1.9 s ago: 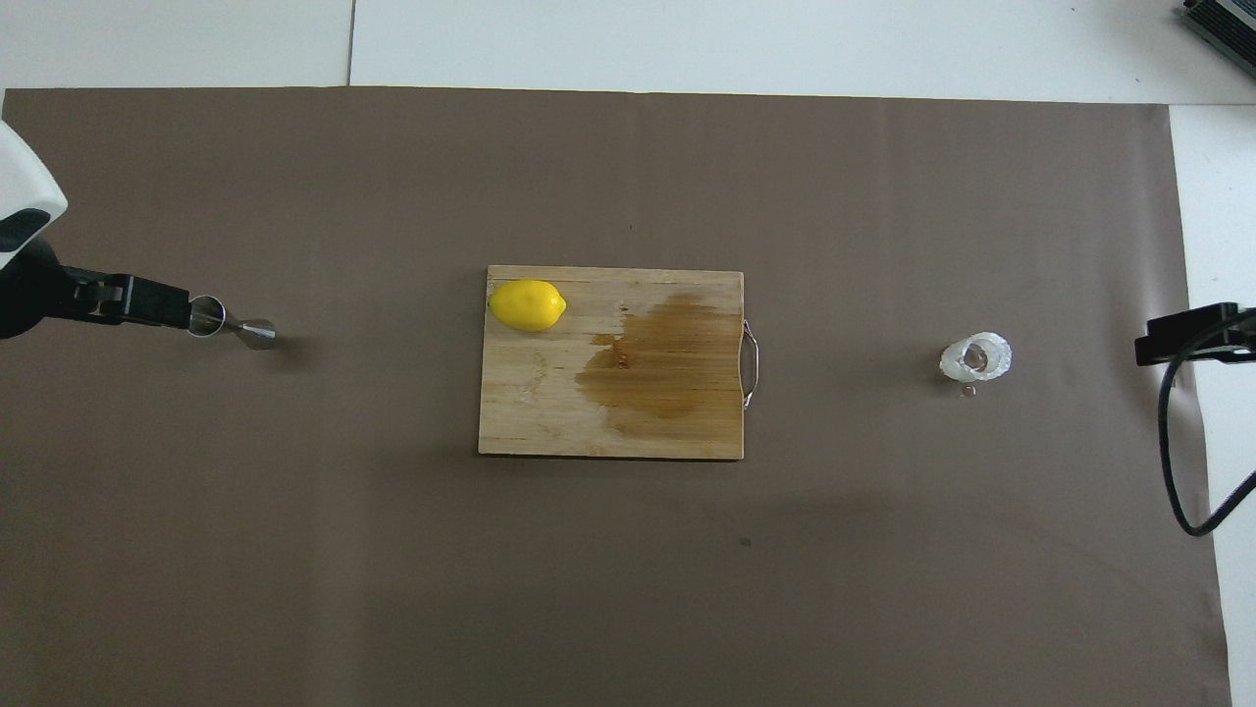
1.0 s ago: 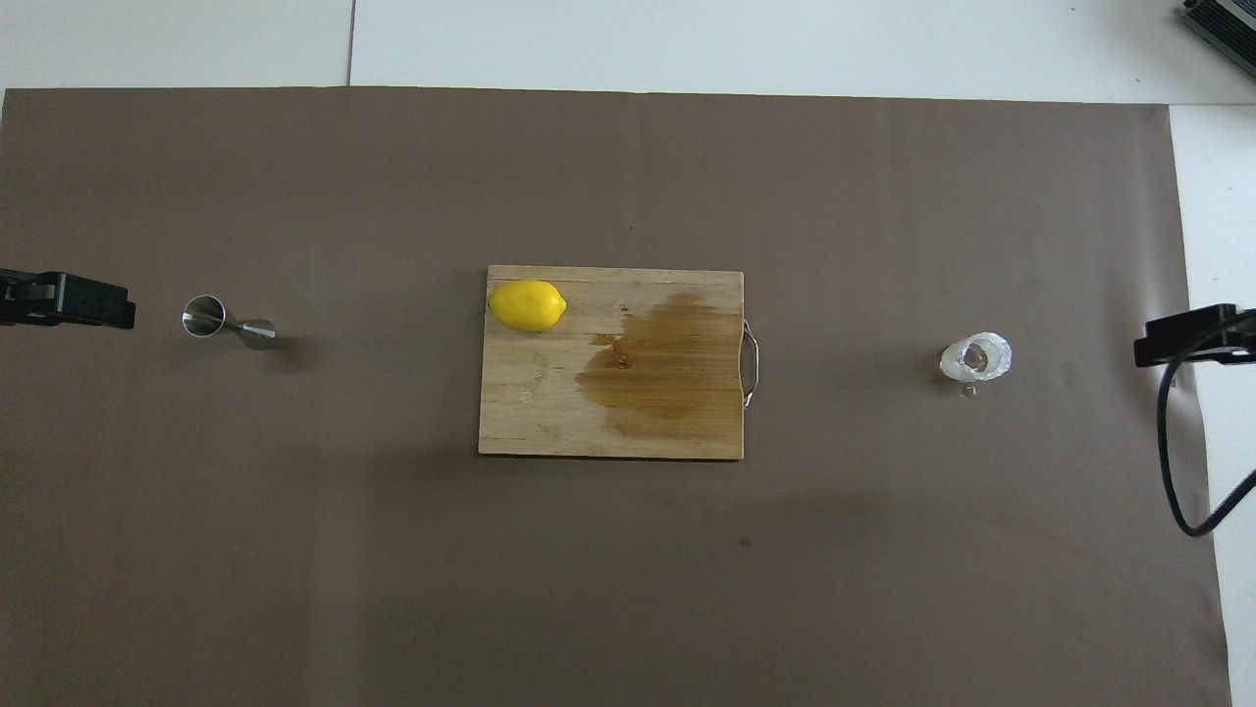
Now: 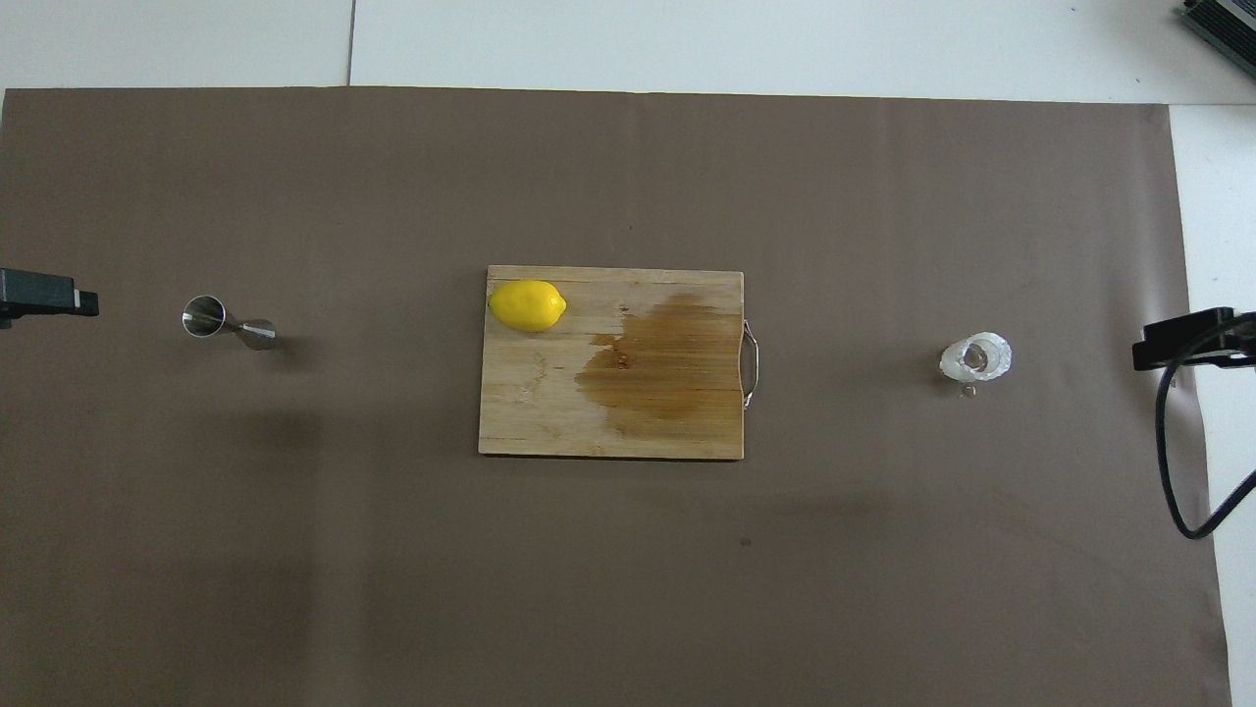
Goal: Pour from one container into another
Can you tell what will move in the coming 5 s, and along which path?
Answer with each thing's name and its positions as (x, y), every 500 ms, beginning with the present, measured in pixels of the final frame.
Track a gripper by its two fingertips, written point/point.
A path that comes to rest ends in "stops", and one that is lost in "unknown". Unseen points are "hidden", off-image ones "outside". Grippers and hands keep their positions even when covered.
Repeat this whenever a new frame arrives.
left gripper: (96, 297)/(96, 310) (129, 278)/(106, 323) (149, 273)/(123, 342) (151, 280)/(151, 359) (157, 276)/(175, 358) (161, 279)/(184, 359) (186, 288)/(211, 365) (194, 290)/(219, 365) (200, 291)/(225, 367) (219, 299)/(241, 369) (229, 313)/(243, 362)
right gripper: (1132, 348)/(1134, 365) (1131, 349)/(1133, 367) (1129, 353)/(1131, 370) (1123, 360)/(1125, 379) (1118, 366)/(1120, 385) (1117, 367)/(1119, 385) (1113, 373)/(1115, 390) (1111, 375)/(1115, 393) (1109, 379)/(1113, 396) stops

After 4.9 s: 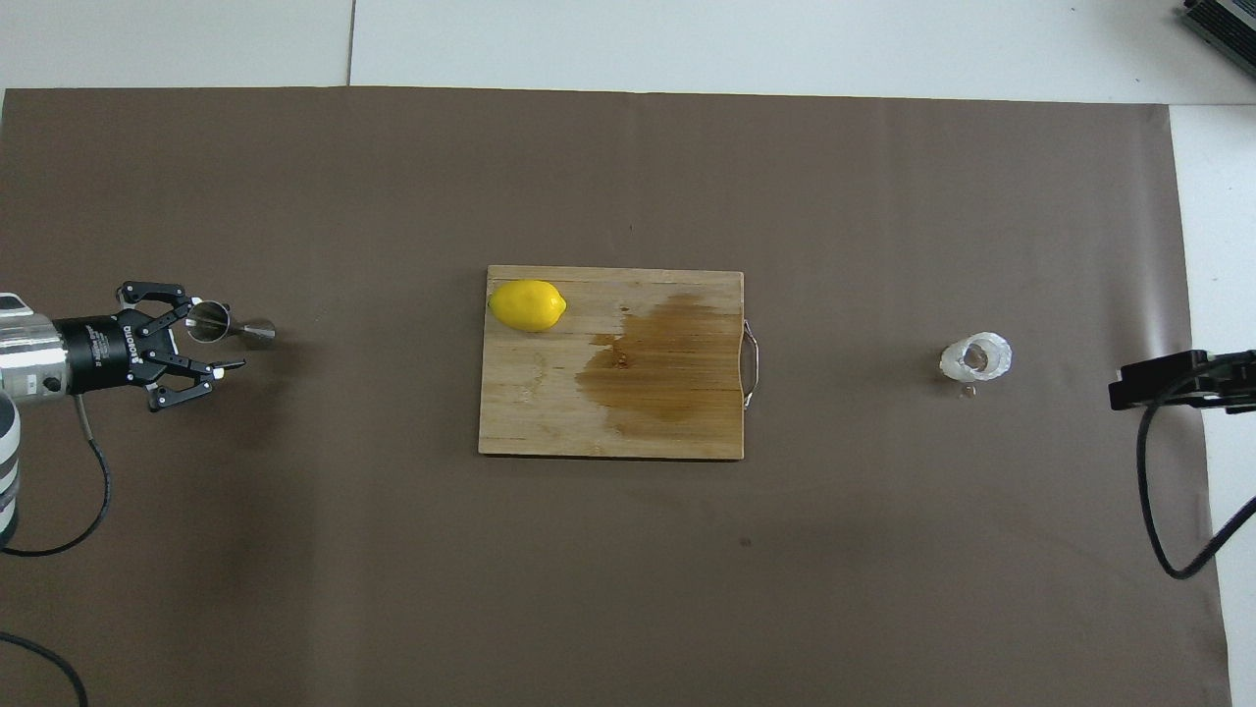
steel jigger: (232, 326) (233, 330) (235, 332) (234, 334) (233, 321) (297, 307) (401, 312) (506, 309) (566, 318) (600, 333) (605, 347)
left gripper: (228, 310)/(243, 363) (235, 326)/(241, 354) (237, 332)/(241, 350) (238, 332)/(241, 348) (243, 324)/(247, 340) (305, 309)/(307, 325) (411, 316)/(413, 329) (514, 313)/(518, 328) (569, 324)/(575, 338) (600, 340)/(608, 353) (605, 353)/(615, 365)
right gripper: (1109, 387)/(1113, 405) (1109, 387)/(1113, 405) (1109, 387)/(1113, 405) (1109, 387)/(1113, 405) (1109, 387)/(1113, 405) (1109, 387)/(1113, 405) (1114, 389)/(1116, 406) (1138, 392)/(1141, 410) (1168, 356)/(1143, 395) (1164, 314)/(1122, 376) (1096, 302)/(1078, 369)

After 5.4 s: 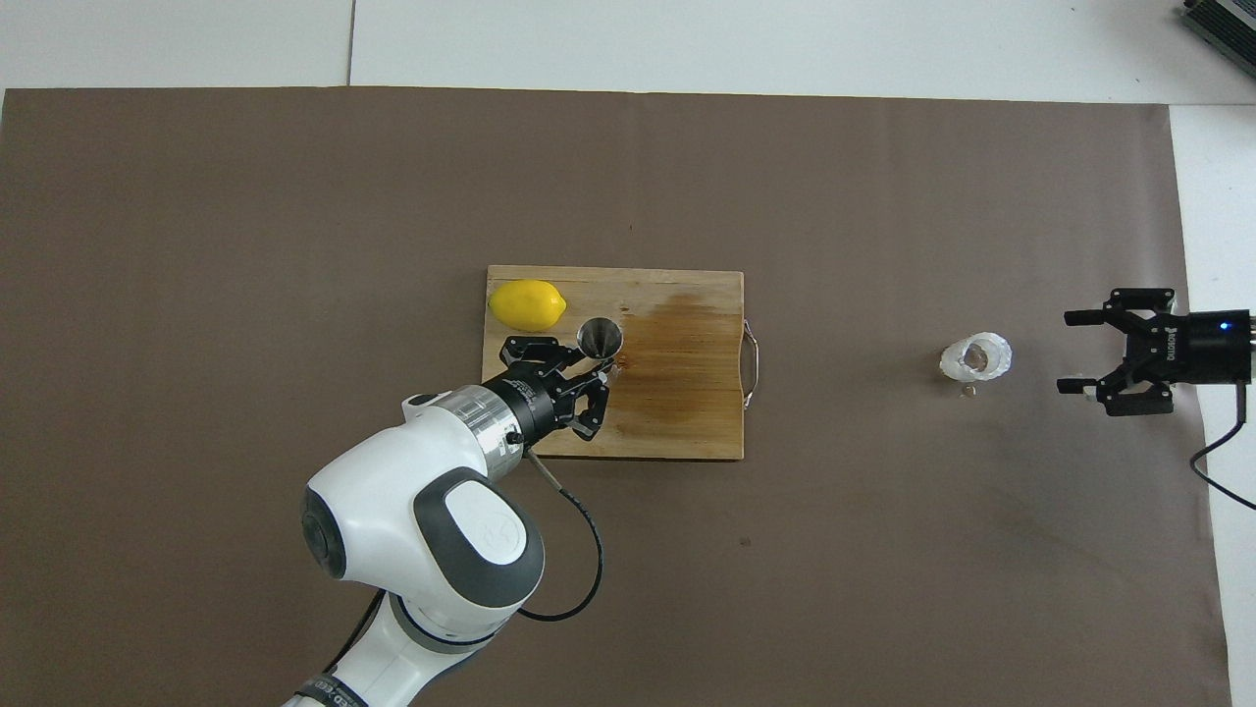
left gripper: (603, 352)/(612, 363) (601, 340)/(612, 352) (606, 337)/(618, 348) (608, 336)/(620, 346) (609, 336)/(621, 346) (609, 335)/(621, 346) (606, 334)/(620, 346) (600, 337)/(622, 352) (587, 320)/(630, 355) (589, 318)/(632, 353) (606, 302)/(663, 350)
right gripper: (1066, 318)/(1058, 385) (1031, 310)/(1031, 383) (1020, 309)/(1020, 382) (1010, 306)/(1009, 379) (995, 306)/(993, 379) (985, 308)/(983, 382) (987, 309)/(986, 384) (993, 320)/(993, 393) (987, 322)/(985, 395) stops

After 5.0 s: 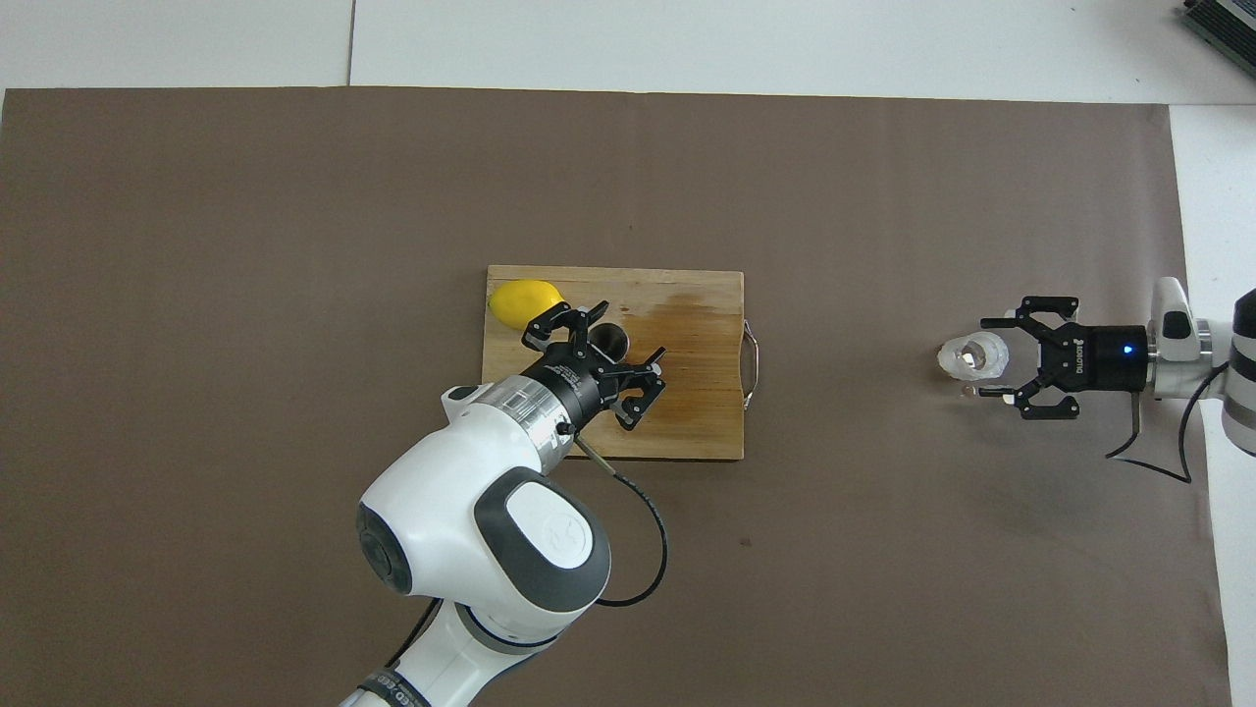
small clear glass: (973, 355) (966, 351) (957, 346) (927, 316) (866, 288) (781, 272) (707, 300) (667, 313) (652, 327) stops
left gripper: (606, 302)/(663, 350) (539, 259)/(599, 308) (459, 209)/(523, 260) (407, 189)/(464, 245) (365, 182)/(412, 242) (326, 181)/(360, 242) (260, 184)/(282, 244) (191, 185)/(197, 243) (144, 196)/(134, 243) (104, 211)/(100, 247) (72, 226)/(88, 262)
right gripper: (981, 322)/(977, 391) (975, 320)/(968, 378) (969, 318)/(958, 364) (941, 288)/(925, 333) (880, 260)/(859, 306) (792, 244)/(769, 291) (719, 270)/(694, 318) (679, 285)/(654, 333) (663, 301)/(639, 348) (664, 305)/(640, 351) (657, 310)/(632, 355)

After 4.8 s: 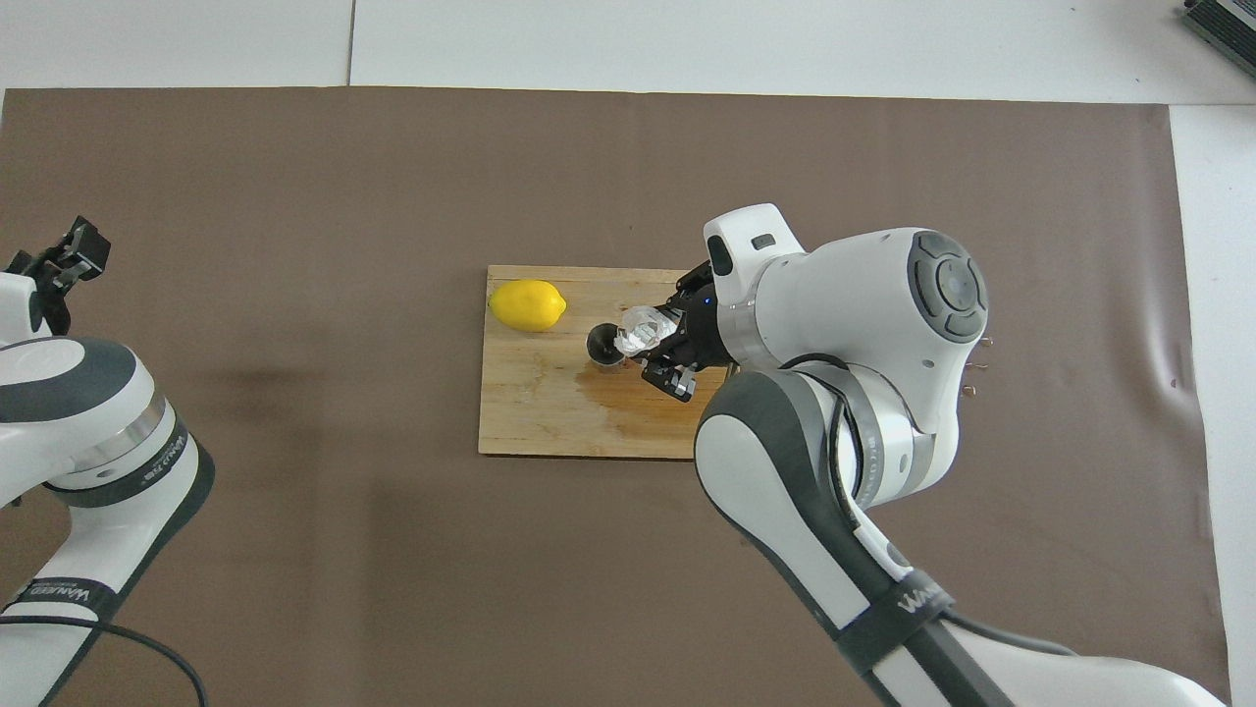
left gripper: (86, 220)/(98, 255) (53, 234)/(75, 271) (25, 249)/(49, 291) outside outside outside outside outside outside outside outside
right gripper: (657, 308)/(632, 353) (656, 312)/(632, 357) (652, 320)/(630, 365) (652, 322)/(630, 367) (655, 322)/(636, 367) (651, 322)/(632, 365) (624, 320)/(602, 363) stops

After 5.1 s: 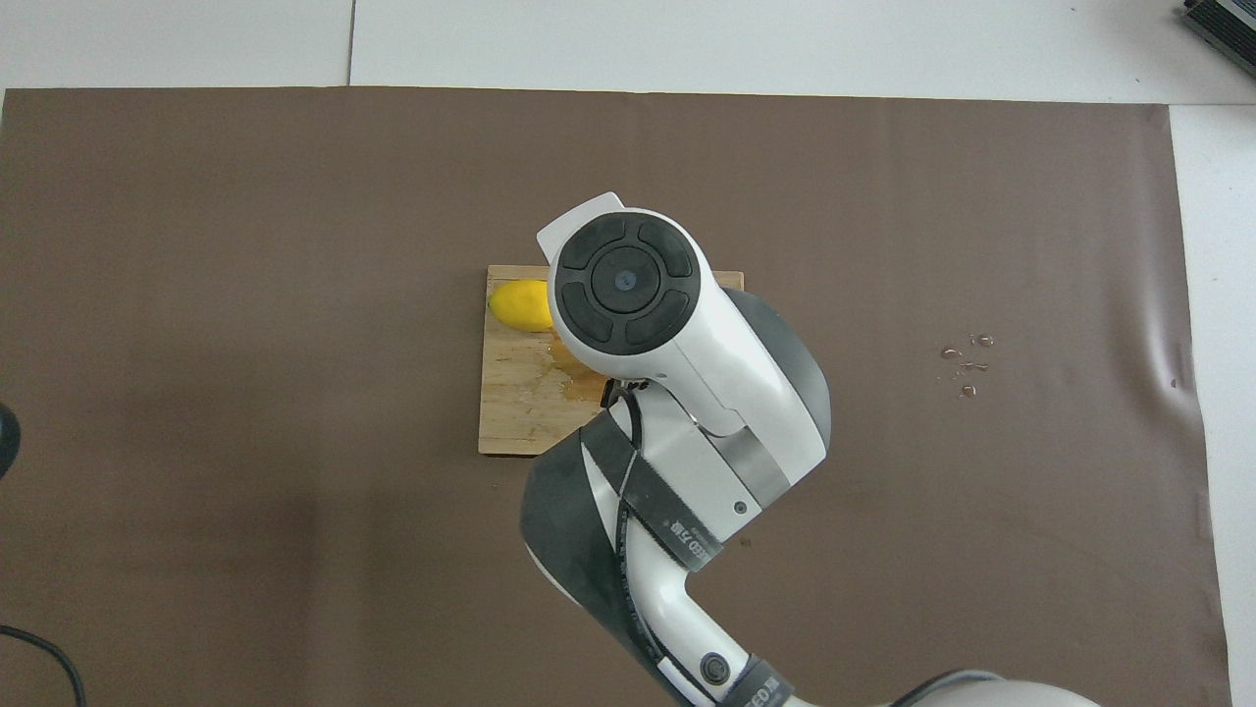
small clear glass: hidden hidden hidden (644, 286) (749, 249) (922, 261) (1023, 294) (1015, 313) (999, 316) (989, 316) (989, 318)
left gripper: outside outside outside outside outside outside outside outside outside (48, 185)/(51, 201) (190, 304)/(188, 320)
right gripper: (620, 330)/(600, 373) (615, 330)/(595, 373) (623, 309)/(599, 352) (652, 264)/(624, 309) (762, 223)/(734, 271) (936, 231)/(907, 278) (1038, 265)/(1011, 309) (1031, 287)/(1008, 328) (1016, 290)/(993, 329) (1013, 279)/(989, 323) (1048, 228)/(1018, 298)

